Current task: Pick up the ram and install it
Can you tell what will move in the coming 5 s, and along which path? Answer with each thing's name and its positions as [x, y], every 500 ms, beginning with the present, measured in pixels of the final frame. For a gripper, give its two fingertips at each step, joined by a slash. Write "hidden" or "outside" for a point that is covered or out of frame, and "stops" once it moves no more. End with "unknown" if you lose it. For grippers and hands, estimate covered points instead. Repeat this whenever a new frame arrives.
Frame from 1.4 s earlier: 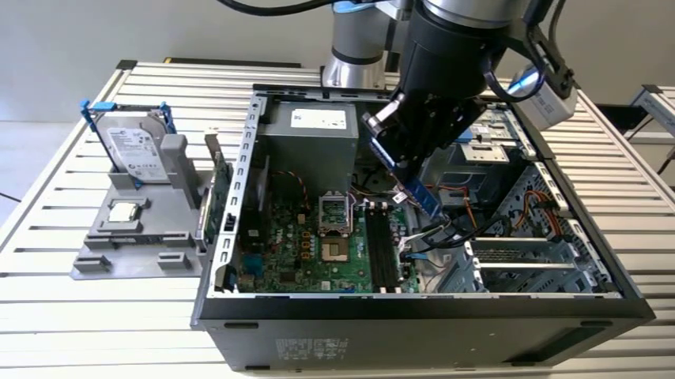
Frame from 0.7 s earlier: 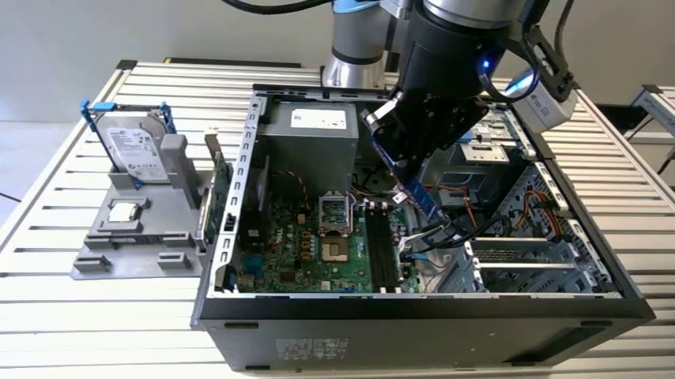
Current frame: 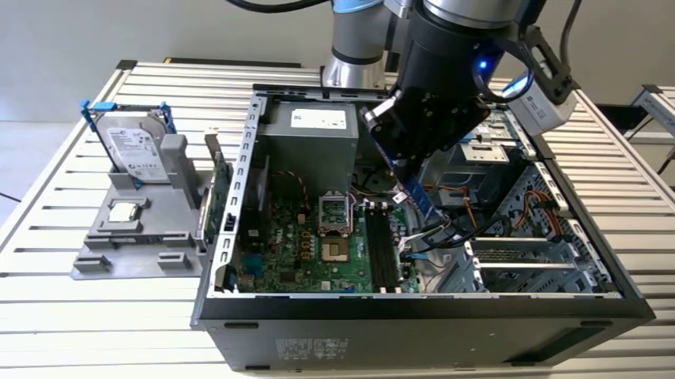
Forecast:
blue RAM stick: [405, 175] [405, 175] [405, 176] [406, 176] [406, 176] [406, 176] [408, 178] [409, 180] [411, 183] [413, 185] [415, 187]
gripper: [405, 175]/[405, 175] [405, 175]/[405, 175] [405, 175]/[405, 175] [405, 174]/[405, 174] [405, 174]/[405, 174] [405, 175]/[405, 175] [407, 177]/[407, 177] [410, 178]/[410, 178] [414, 180]/[414, 180] stops

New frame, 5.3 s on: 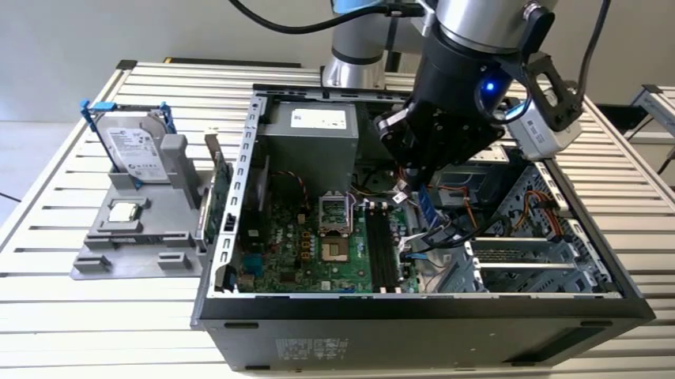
gripper: [417, 185]/[417, 185] [417, 185]/[417, 185] [416, 187]/[416, 187] [416, 189]/[416, 189] [415, 190]/[415, 190] [416, 191]/[416, 191] [416, 192]/[416, 192] [415, 193]/[415, 193] [414, 194]/[414, 194] stops

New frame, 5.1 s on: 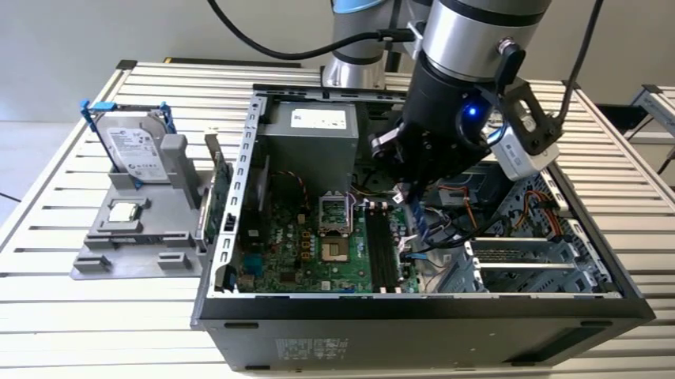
blue RAM stick: [410, 200] [410, 201] [409, 202] [409, 203] [409, 204] [409, 205] [408, 207] [408, 209] stops
gripper: [411, 197]/[411, 197] [410, 197]/[410, 197] [410, 198]/[410, 198] [410, 199]/[410, 199] [409, 201]/[409, 201] [409, 203]/[409, 203] [408, 206]/[408, 206] [406, 208]/[406, 208] stops

